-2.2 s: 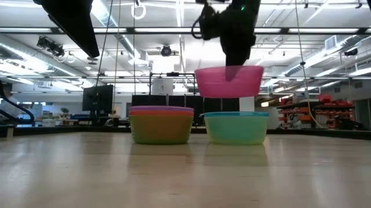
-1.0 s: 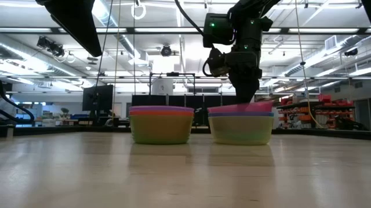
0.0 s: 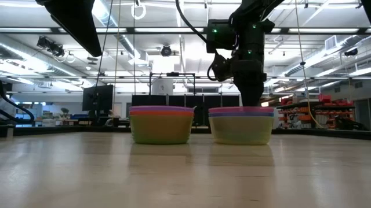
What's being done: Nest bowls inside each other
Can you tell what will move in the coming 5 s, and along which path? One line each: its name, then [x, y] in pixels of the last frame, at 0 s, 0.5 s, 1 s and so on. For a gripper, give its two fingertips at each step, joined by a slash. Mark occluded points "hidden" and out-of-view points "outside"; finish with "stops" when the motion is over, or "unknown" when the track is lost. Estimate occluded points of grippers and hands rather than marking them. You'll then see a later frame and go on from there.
pink bowl: [241, 121] [241, 121] [241, 121] [244, 122] [246, 122] [248, 122] [236, 101] [216, 61] [213, 44] [219, 44] [224, 43]
blue bowl: [241, 127] [241, 127] [241, 127] [244, 127] [246, 127] [248, 127] [235, 106] [215, 67] [212, 50] [218, 50] [224, 50]
yellow bowl: [241, 131] [241, 131] [242, 131] [244, 131] [246, 131] [248, 131] [235, 110] [214, 72] [211, 55] [217, 55] [223, 55]
purple bowl: [161, 121] [161, 121] [161, 121] [161, 121] [161, 121] [161, 121] [161, 121] [161, 121] [167, 121] [178, 121] [188, 121]
orange bowl: [161, 125] [161, 125] [161, 125] [161, 125] [161, 125] [161, 125] [161, 125] [161, 125] [167, 126] [178, 126] [188, 126]
green bowl: [161, 129] [161, 129] [161, 129] [161, 129] [161, 129] [161, 129] [161, 129] [161, 129] [167, 130] [178, 130] [188, 130]
robot's left gripper: [97, 56]/[98, 56] [98, 56]/[99, 56] [98, 56]/[99, 56] [99, 56]/[100, 55] [99, 55]/[100, 55] [100, 55]/[101, 55] [84, 49]/[85, 48] [57, 94]/[58, 95] [84, 124]/[85, 125] [120, 129]/[120, 129] [150, 123]/[150, 123]
robot's right gripper: [248, 115]/[249, 117] [244, 115]/[246, 117] [244, 115]/[246, 117] [248, 117]/[250, 119] [257, 133]/[258, 134] [249, 129]/[249, 129] [238, 115]/[238, 115] [211, 73]/[211, 74] [206, 65]/[206, 65] [211, 65]/[211, 65] [220, 66]/[220, 66]

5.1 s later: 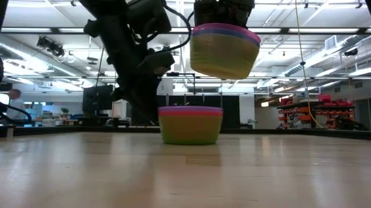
pink bowl: [225, 43] [212, 49] [205, 54] [201, 64] [198, 86] [196, 102] [196, 107] stops
blue bowl: [225, 50] [211, 54] [204, 59] [201, 70] [198, 91] [196, 108] [196, 112] stops
yellow bowl: [224, 55] [210, 60] [203, 64] [200, 75] [198, 96] [196, 112] [196, 116] stops
robot's left gripper: [156, 121]/[156, 121] [114, 131]/[115, 131] [109, 128]/[109, 128] [117, 126]/[118, 127] [122, 125]/[122, 126] [122, 126]/[123, 126] [122, 125]/[123, 126] [128, 126]/[128, 126] [153, 79]/[153, 78] [154, 21]/[154, 19] [148, 6]/[148, 5]
robot's right gripper: [220, 66]/[220, 66] [211, 68]/[211, 69] [204, 75]/[204, 76] [202, 84]/[203, 84] [195, 107]/[195, 107] [199, 110]/[199, 111] [200, 88]/[201, 91] [204, 33]/[205, 37] outside/[234, 2] outside outside

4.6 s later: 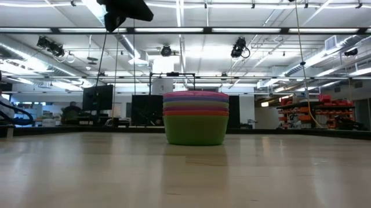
robot's left gripper: [152, 19]/[152, 17] [146, 0]/outside outside outside outside outside outside outside outside outside [85, 5]/[83, 3]

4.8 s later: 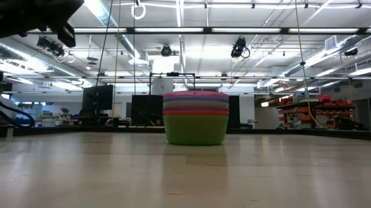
robot's left gripper: outside [87, 19]/[86, 18] [87, 39]/[86, 38] [87, 47]/[85, 46] stops
robot's right gripper: outside outside outside [356, 9]/[342, 16] [338, 18]/[327, 23] stops

